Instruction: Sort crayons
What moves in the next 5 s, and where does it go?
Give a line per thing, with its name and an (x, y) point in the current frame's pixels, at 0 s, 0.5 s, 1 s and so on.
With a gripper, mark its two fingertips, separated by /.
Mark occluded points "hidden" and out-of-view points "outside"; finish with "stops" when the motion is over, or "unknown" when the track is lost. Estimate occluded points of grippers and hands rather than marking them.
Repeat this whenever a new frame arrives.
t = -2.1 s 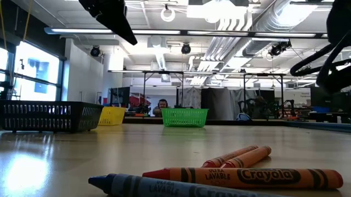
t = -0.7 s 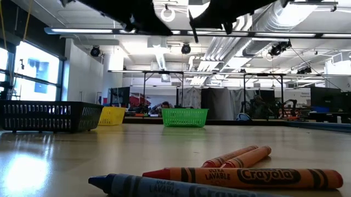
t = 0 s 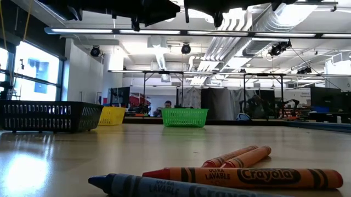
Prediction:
dark crayon: (186, 7) (185, 3) (182, 1) (182, 1) (166, 14) (97, 69) (102, 87) (103, 97) hidden hidden hidden
robot's left gripper: (176, 14)/(180, 10) (185, 12)/(191, 4) (185, 17)/(190, 11) (187, 17)/(188, 16) (166, 33)/(167, 33) (89, 79)/(89, 79) (95, 99)/(96, 99) (97, 106)/(99, 106) (110, 89)/(113, 89) (140, 38)/(140, 33) (143, 3)/outside
robot's right gripper: (185, 4)/(185, 4) outside outside outside/(180, 0) (199, 11)/(199, 17) (221, 40)/(222, 44) (219, 37)/(220, 42) (222, 42)/(223, 46) (258, 68)/(260, 71) (330, 66)/(335, 72) outside

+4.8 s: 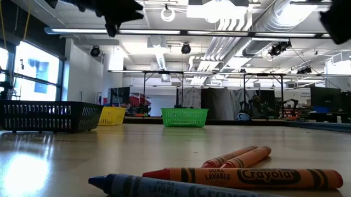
red crayon: hidden hidden hidden hidden hidden (261, 11) (230, 3) (211, 1) (199, 1) (189, 1) (175, 9)
robot's left gripper: (143, 16)/(143, 10) outside outside outside outside (171, 2)/outside outside outside outside outside outside
robot's right gripper: outside outside outside outside outside (267, 13)/(267, 13) outside outside outside outside outside

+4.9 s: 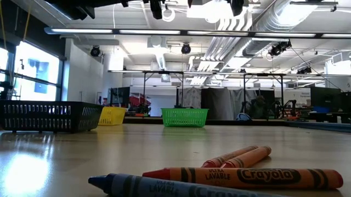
red crayon: (190, 1) (115, 39) (54, 72) hidden hidden hidden hidden hidden hidden hidden hidden
robot's left gripper: outside (163, 8)/(163, 8) (68, 75)/(68, 75) (64, 90)/(64, 90) (67, 87)/(67, 88) (131, 28)/(131, 21) (140, 11)/(138, 2) (139, 12)/(138, 3) (139, 12)/(138, 3) (138, 14)/(136, 5) (137, 16)/(135, 8)
robot's right gripper: outside outside/(215, 1) (232, 15)/(234, 26) (233, 17)/(235, 27) (259, 37)/(261, 49) outside outside outside outside outside outside

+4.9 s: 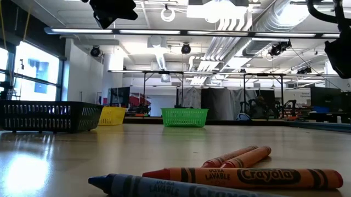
purple crayon: hidden hidden hidden (323, 108) (244, 137) (199, 136) (163, 137) (139, 138) (131, 138) (138, 138) (145, 138)
robot's left gripper: (137, 16)/(135, 8) (137, 16)/(135, 8) (136, 17)/(134, 9) (132, 18)/(129, 10) (144, 31)/(144, 27) (145, 35)/(146, 32) (125, 92)/(121, 92) (129, 118)/(121, 120) (116, 114)/(104, 116) (139, 133)/(127, 138) (136, 141)/(126, 143)
robot's right gripper: outside outside outside (324, 94)/(324, 94) (252, 67)/(252, 67) (250, 78)/(251, 78) (250, 78)/(250, 78) (250, 78)/(250, 78) (254, 80)/(254, 80) stops

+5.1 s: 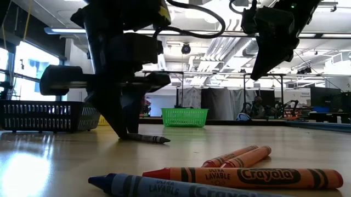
purple crayon: (146, 138) (146, 137) (166, 105) (184, 79) (187, 87) (184, 100) hidden hidden hidden hidden hidden
robot's left gripper: (134, 141)/(127, 143) (129, 139)/(128, 139) (145, 109)/(145, 109) (179, 78)/(179, 78) (181, 95)/(181, 95) (179, 101)/(179, 101) (179, 100)/(181, 101) (196, 68)/(196, 64) (139, 56)/(131, 48) (109, 41)/(93, 30) (119, 15)/outside
robot's right gripper: (254, 80)/(254, 80) (254, 80)/(254, 80) (257, 79)/(257, 79) (254, 51)/(254, 51) (247, 53)/(247, 53) (245, 57)/(245, 57) (246, 57)/(246, 58) (291, 70)/(292, 71) outside outside outside

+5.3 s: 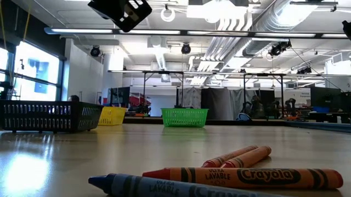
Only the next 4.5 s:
robot's left gripper: (118, 15)/outside (120, 14)/outside (120, 14)/outside (124, 20)/(108, 6) (127, 23)/(111, 10) (127, 22)/(112, 10) (127, 23)/(112, 10) (129, 22)/(114, 10) (190, 12)/(189, 6) outside
robot's right gripper: outside outside outside outside outside outside outside outside (273, 35)/(273, 35) outside

